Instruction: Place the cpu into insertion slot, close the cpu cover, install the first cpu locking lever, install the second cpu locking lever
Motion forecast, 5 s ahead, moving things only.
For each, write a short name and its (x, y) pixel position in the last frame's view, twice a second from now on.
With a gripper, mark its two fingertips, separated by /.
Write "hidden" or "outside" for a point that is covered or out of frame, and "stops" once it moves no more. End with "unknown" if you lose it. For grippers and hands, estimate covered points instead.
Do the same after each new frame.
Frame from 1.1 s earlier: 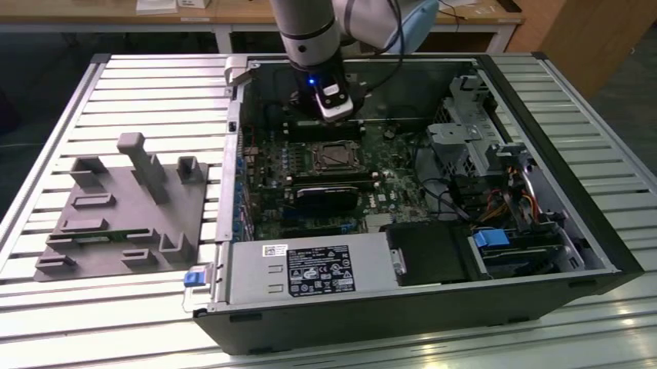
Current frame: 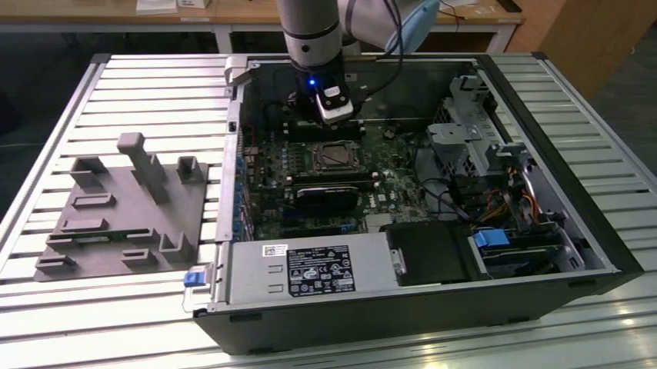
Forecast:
gripper: (332, 136)/(331, 136) (333, 140)/(332, 140) (335, 143)/(335, 143) (338, 147)/(338, 147) (342, 151)/(342, 151) (343, 152)/(343, 152) (343, 149)/(343, 149) (344, 145)/(344, 145) (344, 145)/(343, 145) (338, 146)/(338, 146) (336, 147)/(336, 147)

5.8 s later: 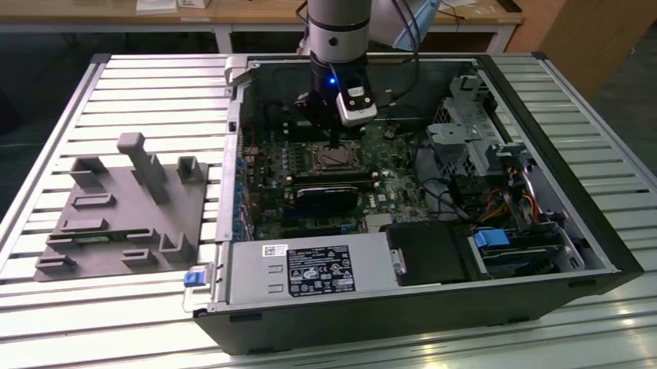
gripper: (337, 145)/(337, 145) (337, 145)/(337, 145) (337, 145)/(337, 145) (337, 147)/(337, 147) (338, 150)/(337, 150) (338, 154)/(338, 154) (339, 156)/(338, 156) stops

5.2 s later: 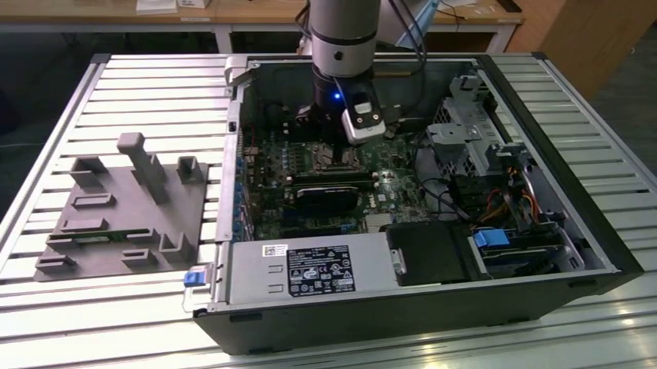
gripper: (339, 159)/(339, 159) (339, 161)/(339, 161) (338, 162)/(338, 162) (332, 164)/(332, 164) (329, 166)/(329, 166) (328, 168)/(328, 168) (326, 168)/(325, 168) (323, 169)/(323, 169) (321, 170)/(321, 170) stops

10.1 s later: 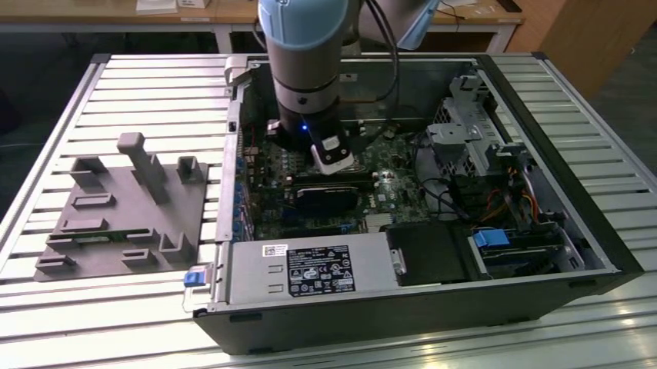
gripper: (312, 159)/(312, 159) (312, 153)/(312, 153) (314, 156)/(314, 156) (321, 156)/(321, 156) (331, 156)/(331, 156) (340, 156)/(340, 156) (343, 158)/(343, 158) (345, 159)/(345, 159) (344, 156)/(344, 156) stops

